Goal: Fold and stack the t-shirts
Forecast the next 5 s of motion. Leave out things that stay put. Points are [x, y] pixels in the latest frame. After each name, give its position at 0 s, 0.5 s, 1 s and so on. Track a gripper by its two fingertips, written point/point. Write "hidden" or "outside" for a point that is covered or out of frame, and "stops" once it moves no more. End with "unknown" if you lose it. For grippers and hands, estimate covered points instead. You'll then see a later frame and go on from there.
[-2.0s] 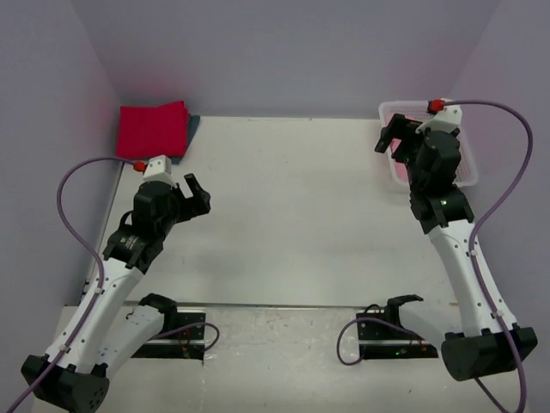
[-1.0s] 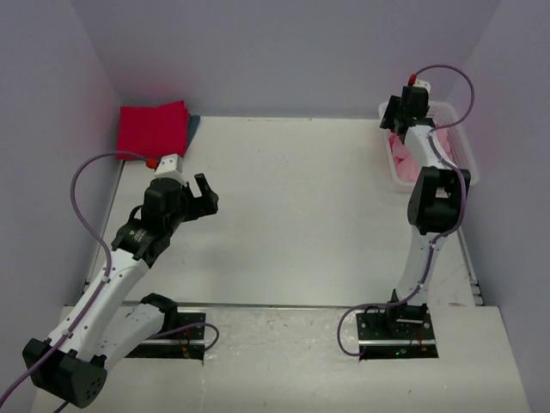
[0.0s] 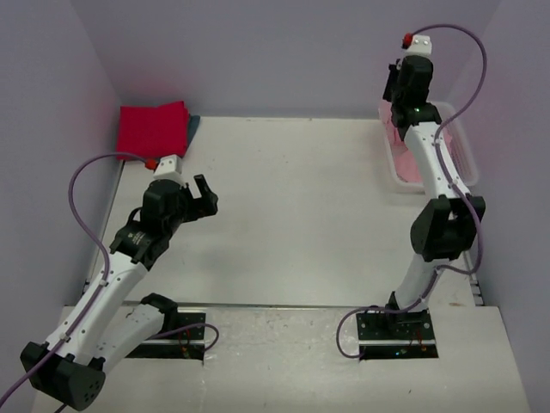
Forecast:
pink t-shirt: [414, 142] [380, 111] [338, 208] [301, 198] stops
robot's left gripper: [187, 203]/[216, 196] [183, 193]/[213, 183] [174, 191]/[205, 181] [177, 196]/[208, 186] [232, 208]/[253, 208] [244, 197]/[266, 198] [259, 197]/[274, 198] [265, 182]/[278, 182] [270, 180]/[282, 180] stops
robot's right gripper: [395, 81]/[395, 81] outside [308, 59]/[308, 59] [298, 111]/[326, 104] [338, 206]/[348, 206] [328, 248]/[345, 252] [313, 268]/[332, 269] [311, 263]/[328, 264] stops

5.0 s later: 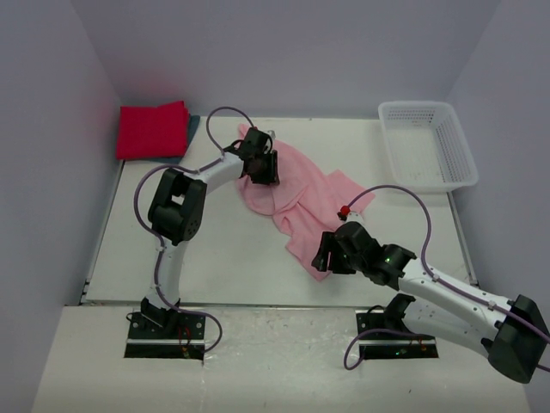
robot's left gripper: [271, 182]/[279, 182] [274, 182]/[280, 181] [275, 182]/[279, 181] [275, 181]/[279, 181] [275, 181]/[278, 181] [275, 177]/[279, 177] [276, 177]/[279, 177] [278, 176]/[282, 175] [280, 179]/[280, 179] [277, 173]/[277, 173] [277, 166]/[277, 166]
robot's right gripper: [313, 263]/[329, 265] [312, 265]/[328, 266] [312, 266]/[328, 267] [310, 267]/[326, 268] [309, 268]/[325, 269] [308, 269]/[325, 270] [309, 269]/[325, 270] [310, 270]/[326, 271] [310, 269]/[326, 270] [314, 277]/[330, 280] [317, 277]/[330, 280]

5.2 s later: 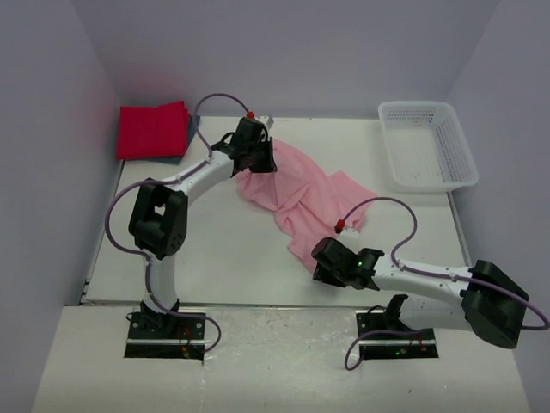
pink t-shirt: [304, 196] [304, 195] [303, 190] [301, 183] [274, 167] [281, 188] [293, 224] [286, 229] [278, 197] [275, 199] [275, 208]
robot's left gripper: [277, 168]/[277, 168] [276, 169]/[276, 169] [268, 130]/[268, 130] [225, 100]/[225, 100] [129, 113]/[129, 113] [68, 124]/[68, 124] [126, 99]/[126, 99] [198, 161]/[198, 161] [192, 145]/[192, 145] [183, 143]/[183, 143] [188, 163]/[188, 163]
robot's right gripper: [316, 275]/[327, 278] [322, 274]/[322, 274] [333, 249]/[333, 249] [391, 174]/[391, 174] [431, 94]/[431, 94] [509, 113]/[509, 113] [471, 107]/[471, 107] [352, 132]/[352, 132] [347, 125]/[347, 125] [352, 133]/[352, 133] [349, 165]/[349, 165]

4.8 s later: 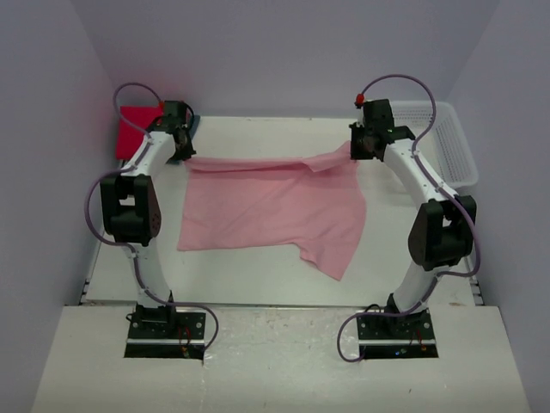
pink t-shirt: [275, 206] [275, 209] [275, 210] [274, 210] [278, 191] [266, 230] [294, 229] [284, 241] [275, 262] [276, 257] [285, 230]
robot's left gripper: [185, 158]/[185, 158] [186, 164]/[186, 164] [183, 174]/[183, 174] [180, 152]/[180, 152] [94, 110]/[94, 110] [95, 116]/[95, 116] [110, 118]/[110, 118] [96, 131]/[96, 131] [187, 145]/[187, 145] [203, 183]/[203, 183] [204, 159]/[204, 159]
robot's right gripper: [353, 155]/[353, 155] [348, 181]/[348, 181] [348, 190]/[348, 190] [350, 168]/[350, 168] [434, 139]/[434, 139] [443, 159]/[443, 159] [470, 169]/[470, 169] [482, 202]/[482, 202] [338, 132]/[338, 132] [336, 164]/[336, 164] [348, 134]/[348, 134]

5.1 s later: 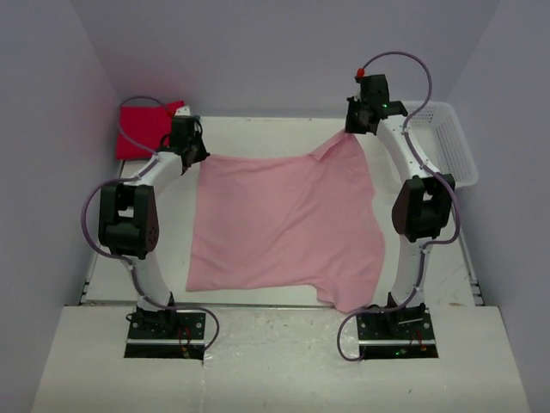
pink t-shirt: [289, 221] [288, 219] [285, 226] [285, 229] [285, 233] stops
robot's left gripper: [203, 153]/[203, 153] [199, 152]/[199, 152] [197, 167]/[197, 167] [192, 169]/[192, 169] [190, 181]/[190, 181] [193, 194]/[193, 194] [193, 199]/[193, 199] [192, 201]/[192, 201] [187, 208]/[198, 204] [187, 186]/[204, 178] [253, 189]/[253, 189]
robot's right gripper: [348, 129]/[348, 129] [345, 134]/[345, 134] [351, 164]/[351, 164] [347, 182]/[347, 182] [351, 186]/[351, 186] [351, 203]/[351, 203] [351, 207]/[351, 207] [354, 205]/[354, 205] [354, 214]/[354, 214] [346, 228]/[369, 230] [347, 192]/[347, 192]

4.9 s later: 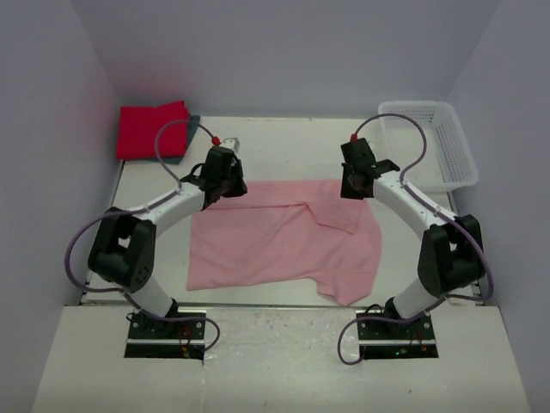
pink t-shirt: [285, 235] [285, 235] [285, 235] [281, 232] [272, 217] stops
robot's left gripper: [247, 188]/[247, 188] [264, 176]/[264, 176] [243, 188]/[243, 188] [231, 186]/[231, 186] [229, 172]/[229, 172] [231, 165]/[231, 165] [217, 170]/[229, 168] [284, 182]/[289, 184] [323, 257]/[328, 263] [325, 271]/[332, 279] [330, 272]/[330, 272]
robot's right gripper: [349, 196]/[349, 196] [335, 188]/[335, 188] [328, 190]/[328, 190] [320, 190]/[320, 190] [313, 179]/[313, 179] [318, 169]/[318, 169] [318, 123]/[327, 123] [364, 161]/[393, 162] [372, 189]/[401, 190] [372, 194]/[401, 196] [373, 195]/[402, 196]

